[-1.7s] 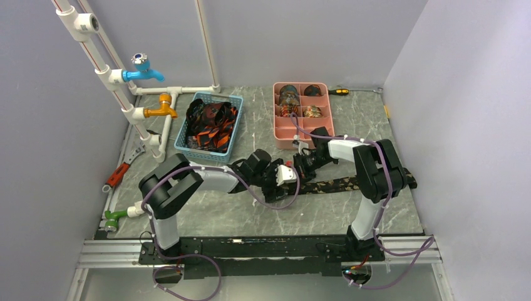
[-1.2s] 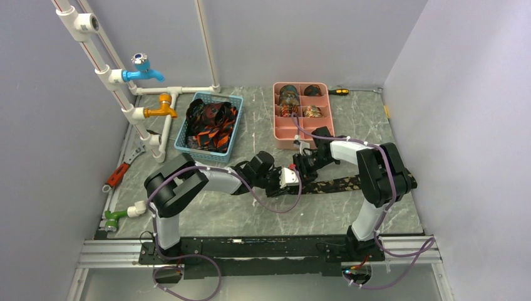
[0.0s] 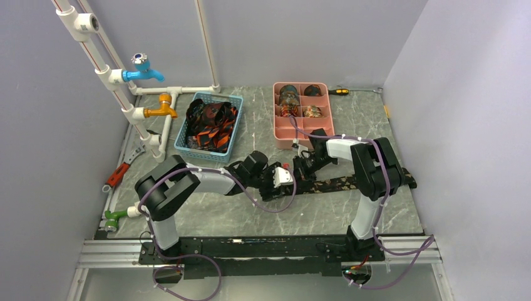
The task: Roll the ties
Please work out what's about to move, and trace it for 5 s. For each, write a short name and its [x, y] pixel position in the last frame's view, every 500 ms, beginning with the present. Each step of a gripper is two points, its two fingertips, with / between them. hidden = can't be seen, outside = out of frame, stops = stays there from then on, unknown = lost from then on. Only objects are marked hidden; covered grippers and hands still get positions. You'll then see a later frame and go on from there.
robot's left gripper: [280, 181]/[281, 196] [287, 183]/[288, 197] [281, 180]/[283, 195] [268, 179]/[271, 197] [281, 184]/[282, 194] [284, 183]/[286, 196] [276, 182]/[278, 195] [285, 184]/[286, 192] stops
robot's right gripper: [290, 190]/[290, 190] [289, 189]/[290, 189] [287, 189]/[288, 189] [287, 189]/[287, 189] [287, 189]/[287, 189] [287, 189]/[287, 189] [287, 189]/[287, 189] [287, 189]/[287, 189] [287, 189]/[287, 189] [294, 180]/[300, 183] [286, 181]/[290, 183]

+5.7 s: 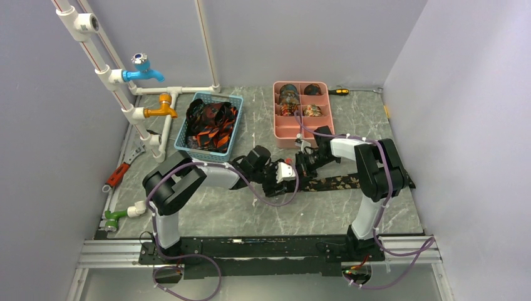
black floral tie: [346, 182] [345, 182] [344, 181] [344, 181] [344, 181] [343, 181] [345, 181] [335, 177] stops
robot's right gripper: [290, 184]/[290, 184] [293, 185]/[293, 186] [289, 183]/[290, 183] [283, 179]/[289, 180] [283, 185]/[284, 185] [290, 185]/[290, 185] [292, 186]/[292, 186] [280, 178]/[288, 179] [275, 184]/[276, 184] [287, 184]/[287, 184] [288, 184]/[288, 184]

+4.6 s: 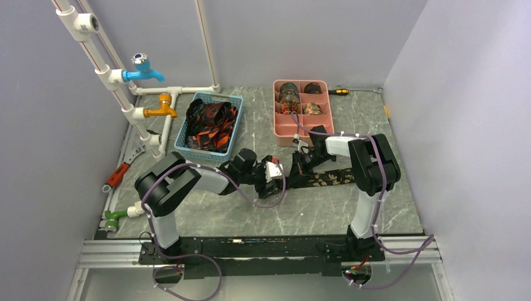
robot's left gripper: [276, 174]/[279, 192] [287, 180]/[288, 187] [282, 184]/[282, 191] [281, 180]/[282, 193] [284, 177]/[285, 193] [288, 182]/[289, 190] [284, 183]/[286, 190] stops

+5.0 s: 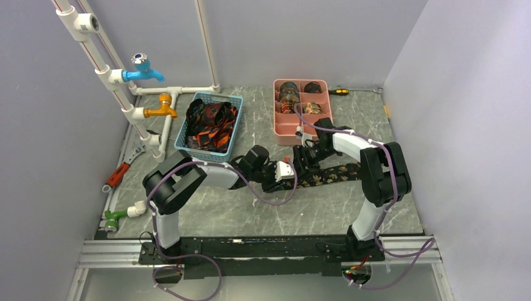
robot's right gripper: [290, 178]/[296, 178] [288, 180]/[288, 180] [291, 181]/[291, 181] [291, 181]/[294, 181] [300, 172]/[305, 173] [345, 166]/[350, 167] [347, 176]/[355, 176] [301, 169]/[308, 171] [298, 185]/[303, 186] [289, 176]/[296, 178] [278, 179]/[283, 181]

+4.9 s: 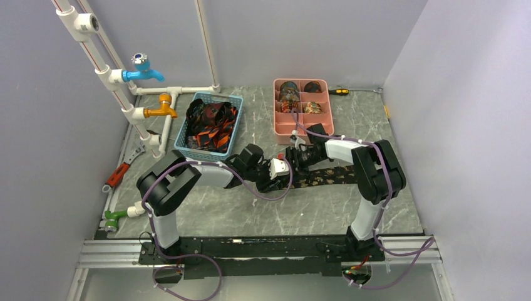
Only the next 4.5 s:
robot's left gripper: [276, 180]/[278, 189] [276, 180]/[278, 189] [276, 180]/[278, 189] [277, 178]/[278, 190] [278, 175]/[280, 192] [287, 173]/[288, 188] [289, 178]/[290, 186] [288, 179]/[289, 187] [285, 173]/[289, 191] [284, 173]/[285, 183]
robot's right gripper: [278, 179]/[284, 181] [275, 178]/[281, 181] [276, 179]/[281, 181] [278, 181]/[278, 181] [282, 183]/[282, 183] [289, 182]/[289, 183] stops

